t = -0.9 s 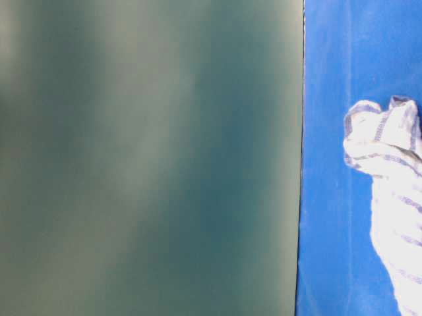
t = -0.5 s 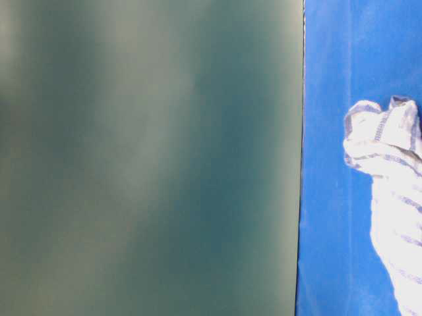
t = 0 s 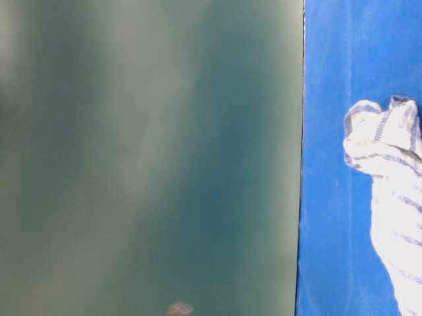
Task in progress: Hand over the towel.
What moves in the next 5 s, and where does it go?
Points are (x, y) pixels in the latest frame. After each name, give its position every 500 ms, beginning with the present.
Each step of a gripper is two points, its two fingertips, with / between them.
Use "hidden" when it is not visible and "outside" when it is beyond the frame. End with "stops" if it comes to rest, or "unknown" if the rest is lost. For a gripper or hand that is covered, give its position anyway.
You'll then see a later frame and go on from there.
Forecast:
white towel with blue stripes: (394, 191) (394, 191) (395, 190) (319, 184) (183, 178) (105, 177) (106, 178) (121, 204) (148, 235) (145, 232) (153, 209)
left gripper: outside outside (421, 251)/(401, 248) (318, 226)/(306, 226) (164, 206)/(158, 208) (92, 203)/(89, 207) (90, 204)/(87, 207) (88, 205)/(85, 208) (86, 205)/(83, 208) (84, 205)/(81, 209) outside
right gripper: outside outside outside outside outside outside (64, 57)/(75, 55) (92, 159)/(103, 150) (118, 220)/(126, 199) (126, 214)/(127, 201) (133, 190)/(133, 178)

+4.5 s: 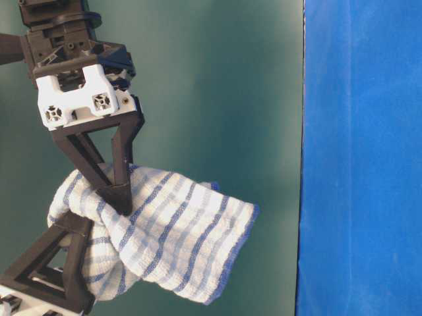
white towel with blue stripes: (145, 232) (153, 208) (160, 185) (168, 162) (247, 169) (327, 176) (376, 180) (378, 178) stops
right gripper: (126, 214)/(127, 201) (133, 190)/(133, 178) (139, 165)/(140, 155) (146, 141)/(146, 132) (234, 151)/(230, 145) (322, 162)/(314, 158) (320, 153)/(314, 151) (170, 113)/(177, 112) (74, 60)/(86, 59) (69, 13)/(78, 11) outside

